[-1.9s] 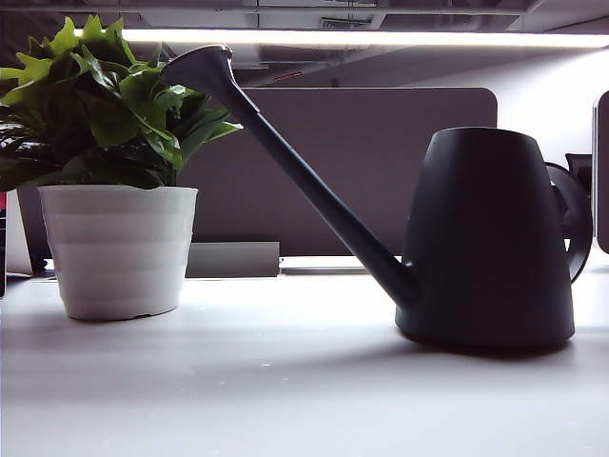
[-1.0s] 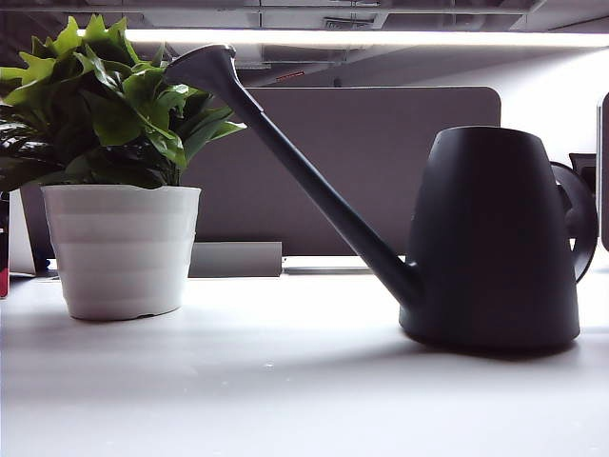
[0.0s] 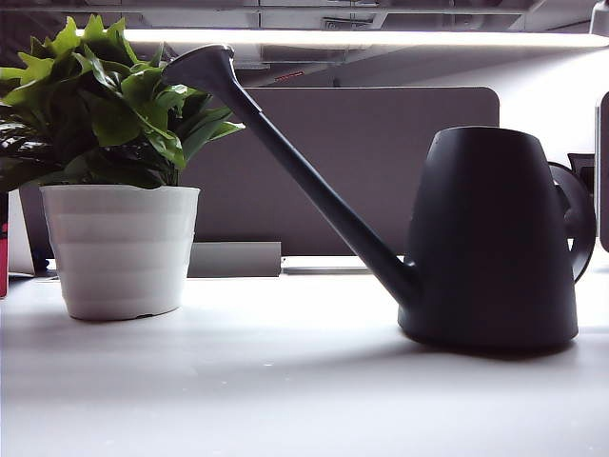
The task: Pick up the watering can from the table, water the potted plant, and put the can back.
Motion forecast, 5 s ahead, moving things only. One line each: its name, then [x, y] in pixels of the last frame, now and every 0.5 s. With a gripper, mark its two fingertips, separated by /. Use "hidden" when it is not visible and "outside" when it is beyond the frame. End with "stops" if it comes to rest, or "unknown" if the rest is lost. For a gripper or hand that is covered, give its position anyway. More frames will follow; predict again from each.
black watering can: [459, 227] [459, 227] [459, 227] [466, 224] [465, 192] [425, 74] [392, 27] [358, 47] [371, 71] stops
robot's right gripper: [604, 168]/outside [556, 212]/[606, 180] [530, 222]/[578, 190] [539, 216]/[543, 214] [527, 164]/[532, 162] outside outside outside [406, 3]/outside outside outside

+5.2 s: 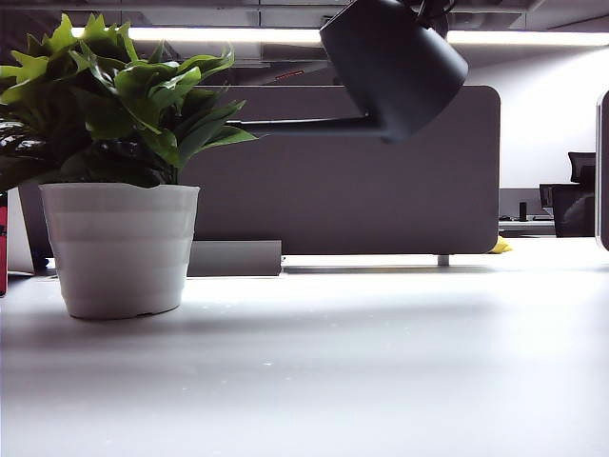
black watering can: [374, 75] [375, 76] [376, 71] [381, 40] [392, 3] hidden [480, 149] [460, 206] [466, 226] [459, 227] [457, 227]
robot's right gripper: outside outside outside outside outside outside [607, 147]/outside [568, 211]/[574, 210] [565, 207]/[573, 206] [532, 177]/[599, 172] [594, 86]/[599, 86]

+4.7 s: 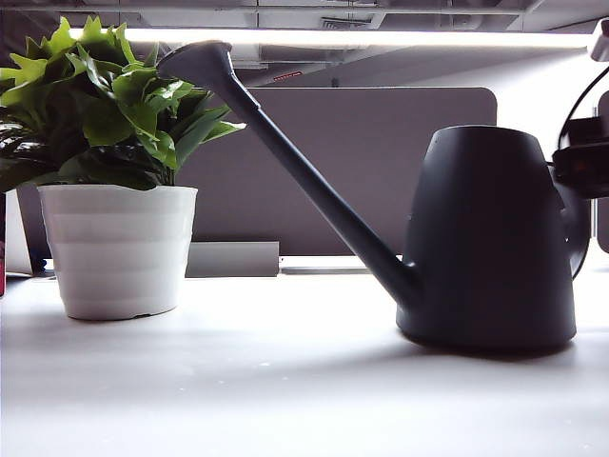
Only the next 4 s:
robot's left gripper: outside outside outside [40, 176]/[40, 176] [43, 172]/[43, 172] [0, 165]/[0, 165] outside outside unknown
robot's right gripper: [540, 173]/[606, 168] outside outside outside outside outside outside outside unknown

